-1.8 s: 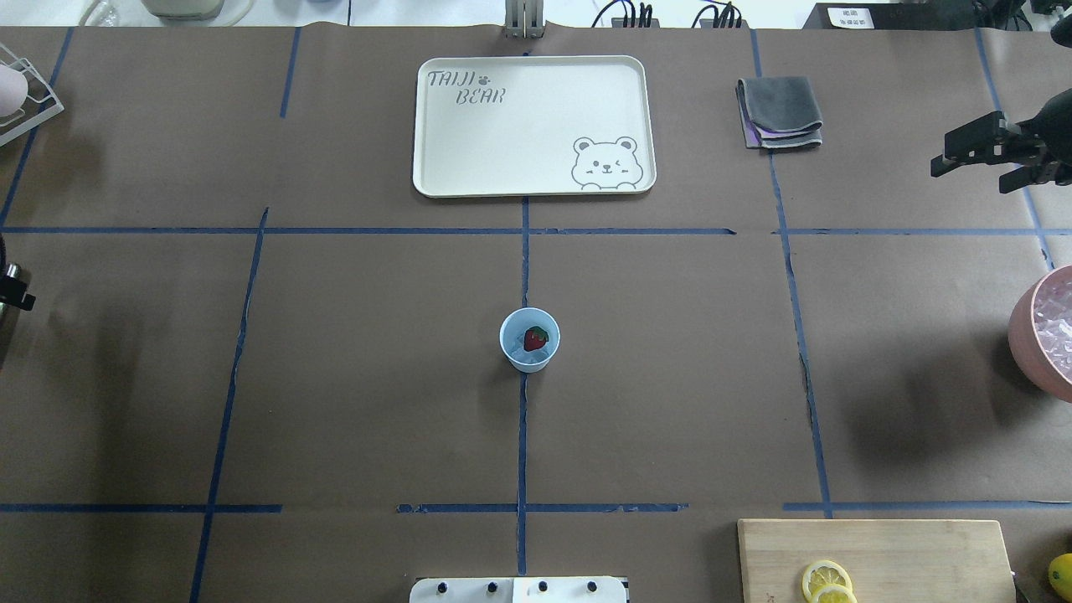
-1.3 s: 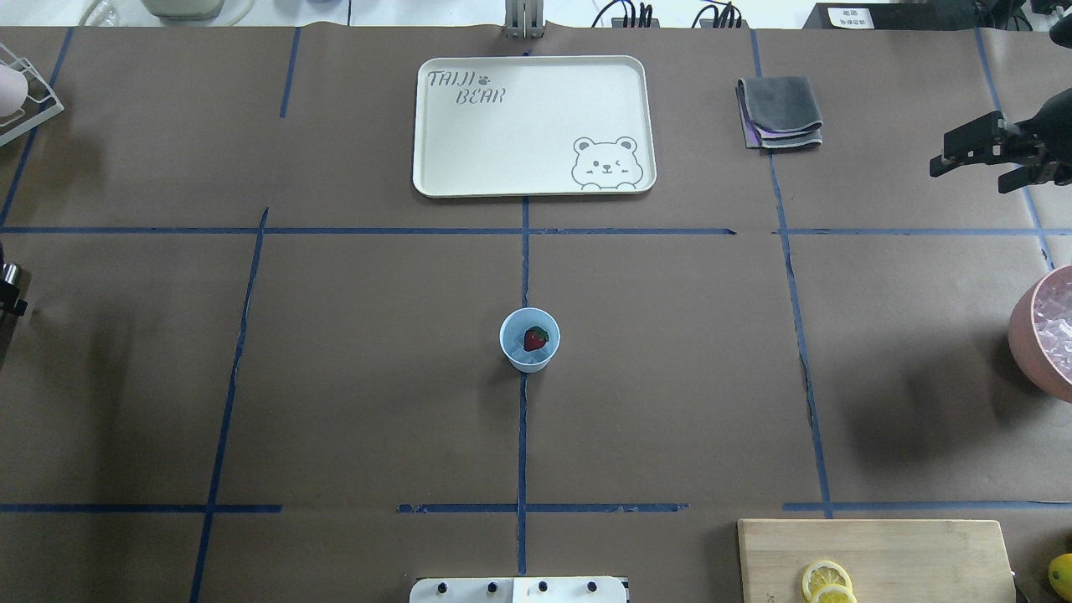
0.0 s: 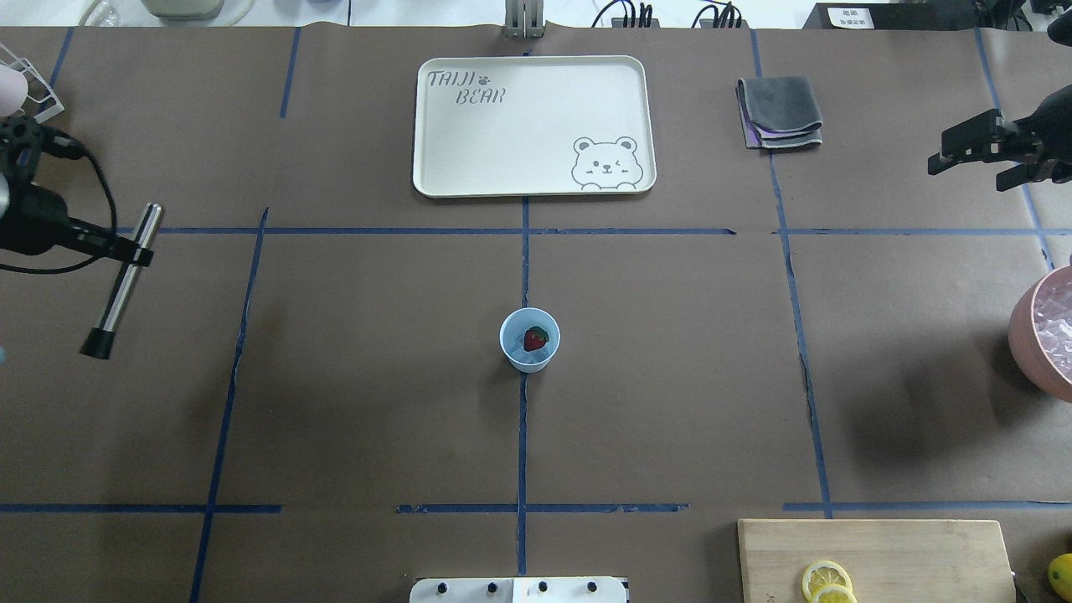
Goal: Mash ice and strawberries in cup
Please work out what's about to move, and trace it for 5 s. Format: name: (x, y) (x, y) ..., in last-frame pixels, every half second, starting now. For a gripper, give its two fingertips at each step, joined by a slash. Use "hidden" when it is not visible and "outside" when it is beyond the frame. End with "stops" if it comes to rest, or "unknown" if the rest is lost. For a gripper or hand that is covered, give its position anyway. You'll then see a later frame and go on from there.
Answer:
steel muddler with black tip: (122, 281) (361, 275) (466, 269) (537, 265) (540, 274) (543, 283) (546, 292) (544, 299) (546, 303) (549, 291) (545, 267)
robot's left gripper: (135, 256)/(150, 262) (375, 252)/(389, 263) (509, 238)/(525, 254) (544, 229)/(562, 246) (555, 240)/(572, 257) (559, 254)/(575, 271) (553, 266)/(568, 282) (545, 285)/(560, 302) (548, 289)/(562, 305) (555, 262)/(571, 280) (532, 201)/(551, 219)

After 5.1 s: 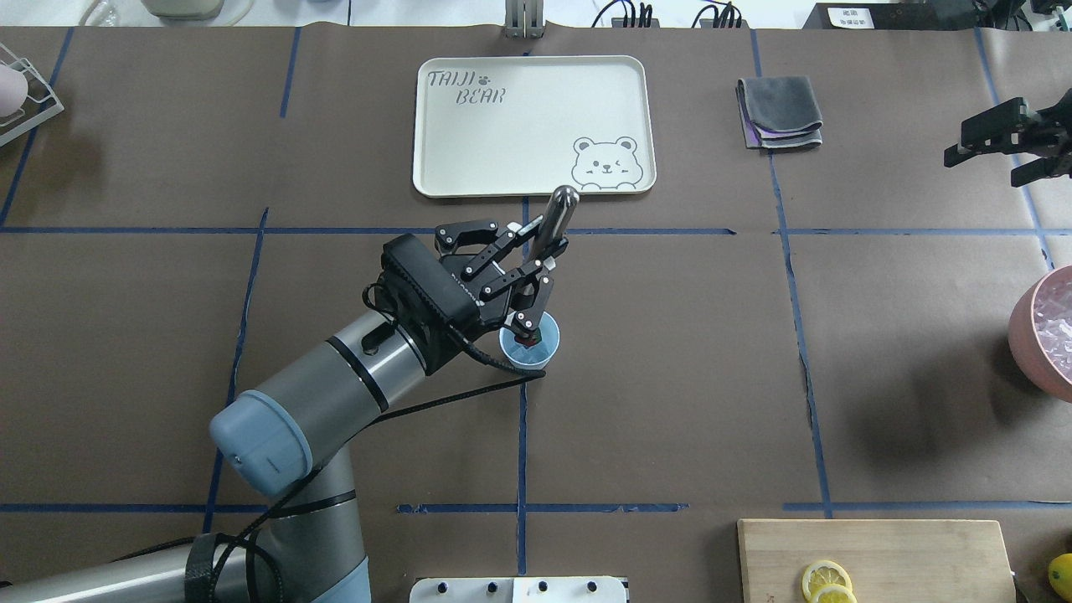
steel muddler with black tip: (544, 263) (397, 184) (227, 232) (53, 298) (19, 306) (1, 306) stops
robot's left gripper: (524, 194)/(543, 212) (405, 160)/(424, 176) (227, 203)/(245, 214) (58, 267)/(78, 274) outside/(15, 316) outside/(2, 325) outside/(5, 325) outside outside outside/(5, 322) outside/(23, 316)

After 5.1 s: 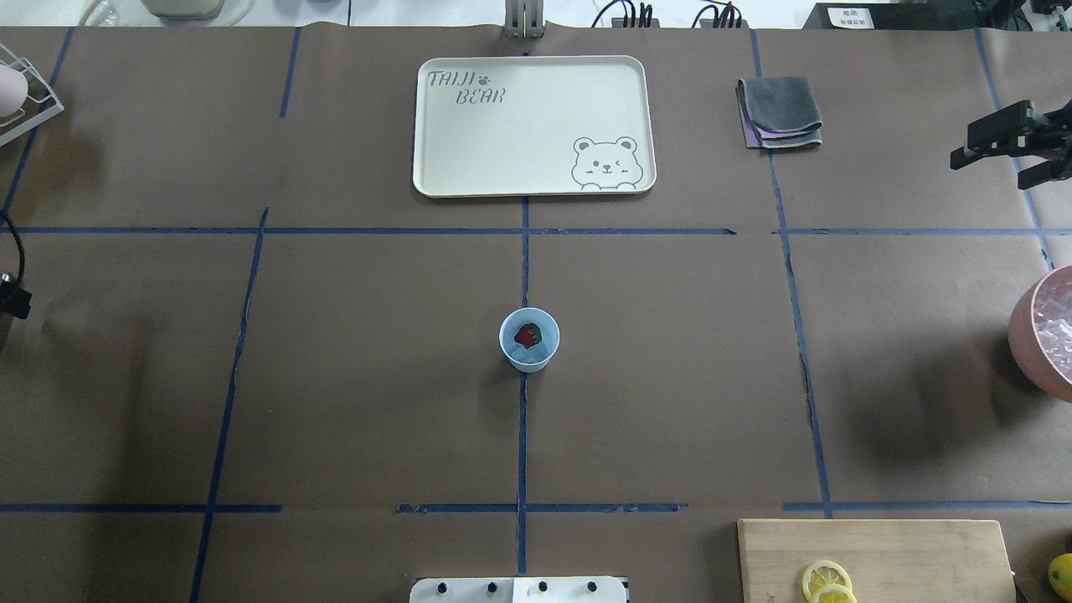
robot's left gripper: outside/(23, 313) outside outside outside outside outside outside stops
robot's right gripper: (954, 163)/(1017, 181) (992, 157)/(1056, 176) outside outside outside outside outside outside outside stops

